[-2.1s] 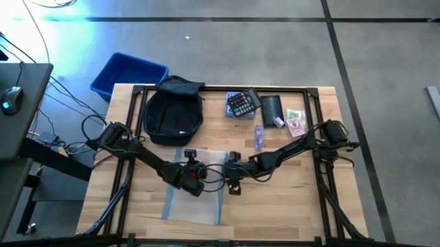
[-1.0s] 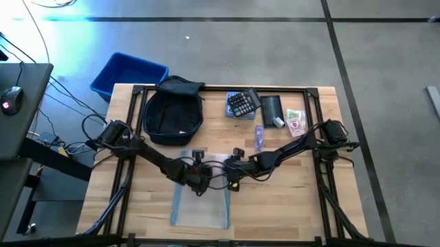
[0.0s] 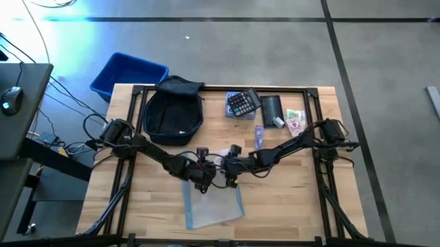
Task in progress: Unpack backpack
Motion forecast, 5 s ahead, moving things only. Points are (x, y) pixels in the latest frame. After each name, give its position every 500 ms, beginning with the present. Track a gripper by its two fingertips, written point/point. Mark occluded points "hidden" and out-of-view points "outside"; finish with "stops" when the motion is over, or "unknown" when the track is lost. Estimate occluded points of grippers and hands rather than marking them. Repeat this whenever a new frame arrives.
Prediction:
translucent zip pouch with blue trim: (210, 188) (196, 185) (196, 185) (196, 185) (196, 186) (196, 186) (196, 185) (195, 183) stops
robot's left gripper: (212, 167)/(212, 167) (209, 162)/(209, 162) (209, 162)/(209, 162) (210, 164)/(210, 164) (211, 166)/(211, 166) (211, 165)/(211, 165) (211, 164)/(211, 164) (211, 164)/(211, 164) (209, 162)/(209, 162) (203, 178)/(203, 178) (208, 176)/(208, 176)
robot's right gripper: (220, 171)/(221, 163) (229, 190)/(228, 180) (226, 194)/(225, 184) (216, 178)/(217, 168) (218, 174)/(220, 165) (219, 177)/(221, 170) (217, 169)/(219, 162) (218, 175)/(220, 169) (224, 191)/(223, 185) (222, 187)/(223, 180) (216, 186)/(216, 174)

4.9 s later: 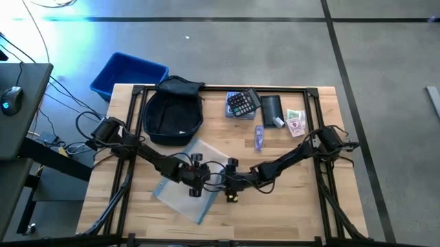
black calculator: (244, 102) (244, 102) (244, 102) (244, 102) (244, 102) (244, 102) (244, 102) (243, 103) (243, 103) (244, 109) (250, 146)
small pink eraser: hidden hidden (216, 176) (234, 161) (238, 149) (242, 137) (245, 125) stops
robot's left gripper: (207, 175)/(207, 175) (209, 176)/(209, 176) (207, 175)/(207, 175) (206, 174)/(206, 174) (206, 174)/(206, 174) (206, 174)/(206, 174) (203, 166)/(203, 166) (203, 167)/(203, 167) (203, 167)/(203, 167) (203, 167)/(203, 167) (220, 181)/(220, 183)
robot's right gripper: (217, 186)/(217, 174) (215, 187)/(216, 176) (217, 185)/(217, 180) (239, 165)/(240, 161) (249, 129)/(252, 127) (249, 134)/(255, 130) (249, 126)/(256, 119) (255, 102)/(263, 101) (249, 101)/(254, 100) (251, 96)/(251, 96) (260, 140)/(261, 140)

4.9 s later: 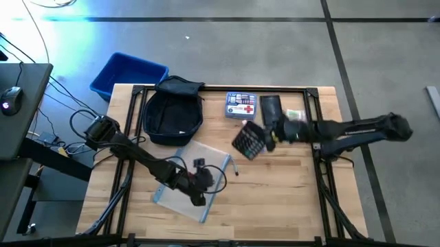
translucent zip pouch with blue trim: (192, 180) (192, 180) (192, 180) (192, 180) (192, 179) (195, 176) (186, 181) (180, 184) (177, 185) (187, 181) (191, 179)
black calculator: (250, 140) (252, 169) (247, 168) (243, 167) (241, 161) (230, 167) (215, 177) (212, 181) (210, 185) (210, 191) (212, 199)
robot's left gripper: (214, 182)/(214, 182) (218, 163)/(218, 170) (184, 171)/(185, 177) (175, 181)/(177, 186) (175, 182)/(177, 187) (182, 181)/(183, 187) (185, 180)/(186, 186) (200, 195)/(199, 199) (185, 185)/(186, 189) (169, 178)/(170, 180) (190, 169)/(190, 170)
robot's right gripper: (258, 131)/(259, 131) (260, 160)/(260, 160) (251, 156)/(251, 156) (250, 159)/(250, 159) (249, 155)/(249, 154) (237, 160)/(238, 160) (221, 168)/(222, 168) (215, 175)/(217, 170) (219, 184)/(221, 176) (221, 182)/(222, 177) (217, 188)/(218, 183)

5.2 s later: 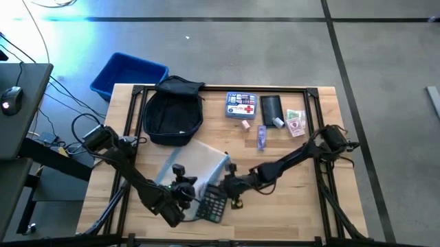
translucent zip pouch with blue trim: (191, 178) (191, 179) (196, 173) (206, 161) (207, 162) (207, 161) (209, 162) (210, 163) (209, 163) (203, 162) (203, 172)
black calculator: (212, 203) (216, 204) (218, 200) (224, 190) (223, 190) (216, 188) (214, 191) (212, 193) (211, 194) (207, 189) hidden
robot's left gripper: (197, 178)/(197, 178) (197, 183)/(197, 183) (199, 184)/(199, 184) (205, 181)/(205, 182) (216, 171)/(216, 178) (208, 165)/(209, 168) (209, 167)/(209, 167) (211, 171)/(211, 171) (211, 172)/(211, 172) (212, 181)/(212, 181) (211, 180)/(211, 180)
robot's right gripper: (219, 192)/(219, 187) (220, 174)/(219, 167) (212, 163)/(212, 161) (229, 151)/(229, 151) (228, 159)/(228, 159) (228, 161)/(228, 161) (227, 172)/(228, 165) (225, 221)/(221, 213) (216, 218)/(215, 212) (210, 176)/(210, 174) (217, 200)/(217, 198)

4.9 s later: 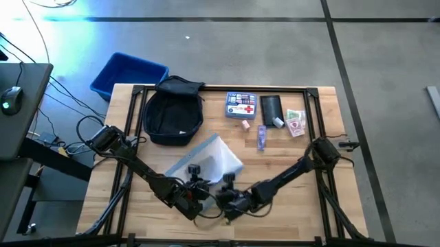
purple correction tape: (261, 137) (261, 137) (261, 137) hidden hidden hidden hidden (235, 185) (228, 181) (222, 178) (212, 174)
robot's right gripper: (215, 193)/(215, 190) (211, 179)/(211, 179) (217, 192)/(217, 191) (245, 159)/(249, 151) (258, 139)/(267, 134) (261, 143)/(263, 142) (244, 187)/(244, 187) (240, 178)/(240, 178) (226, 161)/(227, 158) (228, 185)/(230, 177) (218, 165)/(219, 162)

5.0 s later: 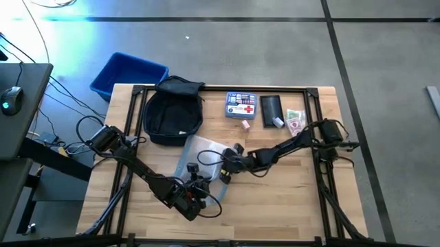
translucent zip pouch with blue trim: (202, 173) (203, 172) (204, 172) (204, 172) (206, 170) (208, 168) (209, 166) (207, 169) stops
small pink eraser: (245, 125) (245, 125) (245, 125) (245, 125) (241, 140) (233, 165) (226, 185) hidden hidden hidden hidden
robot's left gripper: (212, 178)/(212, 178) (212, 179)/(212, 179) (211, 179)/(211, 179) (211, 179)/(211, 179) (211, 179)/(211, 179) (211, 178)/(211, 178) (217, 170)/(217, 170) (214, 174)/(214, 174) stops
robot's right gripper: (218, 165)/(219, 162) (223, 174)/(223, 172) (246, 139)/(248, 137) (243, 124)/(251, 118) (244, 127)/(249, 122) (237, 147)/(238, 144) (224, 186)/(224, 182) (201, 198)/(202, 187) (214, 205)/(213, 192) (210, 199)/(210, 194) (200, 188)/(200, 188)

